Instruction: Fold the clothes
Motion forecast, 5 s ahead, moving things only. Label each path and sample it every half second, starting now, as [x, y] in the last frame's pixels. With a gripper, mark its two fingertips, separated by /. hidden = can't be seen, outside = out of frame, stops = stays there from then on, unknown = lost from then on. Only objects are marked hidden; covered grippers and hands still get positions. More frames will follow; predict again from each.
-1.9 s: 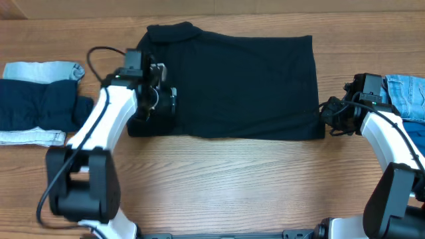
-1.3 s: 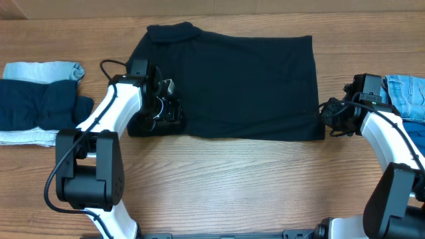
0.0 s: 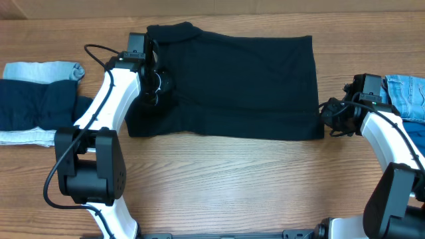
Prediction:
robot's left gripper: [170, 92]/[170, 91] [157, 94]/[169, 90] [132, 101]/[144, 97] [173, 92]/[173, 92] [157, 70]/[168, 68] [180, 84]/[193, 89] [185, 89]/[185, 89] [182, 81]/[198, 88] [140, 118]/[153, 113] [140, 123]/[147, 120] [140, 124]/[147, 120]
robot's right gripper: [324, 119]/[324, 119] [315, 117]/[331, 126] [297, 124]/[313, 133] [297, 122]/[312, 131] [254, 107]/[271, 106] [289, 112]/[308, 118] [289, 110]/[309, 116] [289, 108]/[309, 114] [289, 111]/[309, 117] [304, 122]/[310, 124] [311, 134]/[311, 134]

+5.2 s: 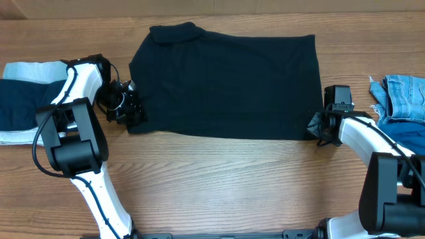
black t-shirt: [224, 84] [228, 86] [228, 85] [228, 84] [227, 84] [227, 84] [225, 86] [214, 97] [208, 102] stops
robot's left gripper: [139, 123]/[146, 120] [133, 95]/[145, 92] [165, 112]/[165, 112] [165, 101]/[168, 101] [142, 97]/[151, 96] [151, 106]/[154, 106] [160, 126]/[160, 126] [144, 145]/[144, 145] [136, 151]/[138, 150] [123, 90]/[144, 83] [112, 56]/[139, 51]
robot's right gripper: [322, 133]/[322, 133] [320, 115]/[326, 119] [292, 126]/[294, 127] [278, 137]/[278, 137] [277, 137]/[277, 137] [285, 119]/[285, 119] [283, 135]/[283, 135] [287, 129]/[287, 129] [290, 130]/[290, 130] [288, 102]/[294, 105] [282, 66]/[303, 76]

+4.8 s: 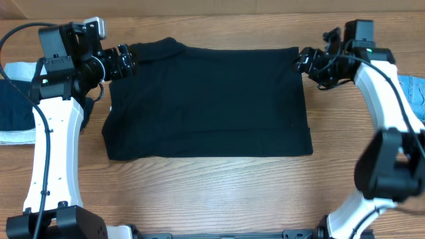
robot's left gripper: [111, 59]/[136, 53] [126, 48]/[146, 40] [120, 55]/[137, 47] [132, 48]/[137, 45] [138, 33]/[139, 33] [138, 60]/[138, 60] [137, 85]/[138, 85] [126, 85]/[145, 78] [155, 74]/[174, 75] [163, 85]/[179, 85] [151, 73]/[170, 75]
robot's right gripper: [290, 66]/[309, 75] [281, 70]/[302, 80] [281, 72]/[302, 82] [282, 71]/[303, 81] [283, 72]/[304, 81] [283, 74]/[305, 83] [283, 74]/[305, 83] [284, 74]/[306, 83] stops

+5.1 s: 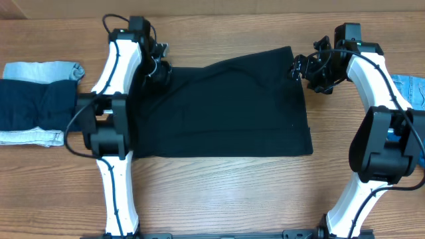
robot's left gripper: [154, 81]/[171, 83] [168, 88]/[173, 88] [165, 95]/[172, 95] [176, 95]/[184, 95] [176, 94]/[184, 94] [176, 93]/[185, 93] [176, 92]/[185, 92] [176, 92]/[185, 92] [176, 93]/[185, 93] stops
robot's right gripper: [285, 77]/[308, 86] [286, 78]/[310, 88] [288, 80]/[310, 88] [288, 43]/[311, 45] [268, 49]/[288, 50] [290, 54]/[295, 55] [285, 41]/[303, 42] [279, 48]/[295, 50] [287, 54]/[288, 54] [286, 62]/[287, 63] [296, 57]/[296, 57]

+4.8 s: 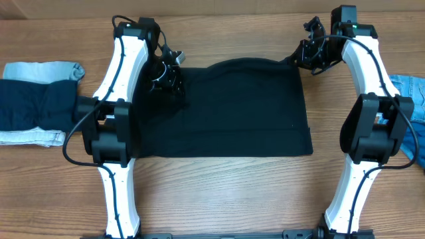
robot's left gripper: [176, 95]/[184, 95] [175, 96]/[185, 95] [175, 96]/[185, 95] [174, 94]/[186, 94] [173, 96]/[187, 95] [173, 96]/[187, 95] [173, 96]/[187, 95] [173, 96]/[187, 95] [173, 96]/[187, 94] [169, 99]/[188, 96] [175, 97]/[189, 103]
robot's right gripper: [289, 62]/[290, 62] [294, 73]/[294, 73] [298, 81]/[300, 81] [296, 86]/[307, 86] [297, 83]/[304, 84] [299, 86]/[309, 88] [300, 86]/[300, 86] [300, 55]/[300, 55] [300, 94]/[301, 94] [305, 94]/[316, 96] [297, 91]/[314, 95]

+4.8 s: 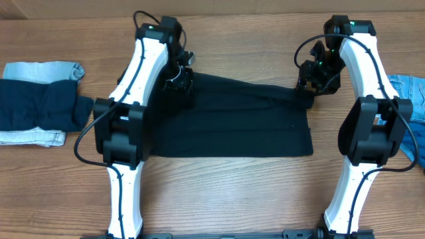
robot's left gripper: [173, 91]/[192, 95] [177, 102]/[189, 107] [178, 105]/[178, 105] [151, 69]/[151, 69] [151, 72]/[151, 72] [151, 72]/[151, 72] [151, 74]/[151, 74] [151, 74]/[152, 74] [151, 74]/[152, 74] [152, 74]/[152, 74] [150, 67]/[150, 67]
robot's right gripper: [297, 91]/[314, 95] [297, 91]/[314, 95] [297, 91]/[314, 95] [299, 84]/[310, 85] [283, 110]/[301, 113] [296, 106]/[302, 107] [290, 104]/[303, 106] [297, 110]/[297, 110] [294, 107]/[301, 108] [296, 108]/[296, 108] [302, 80]/[302, 80]

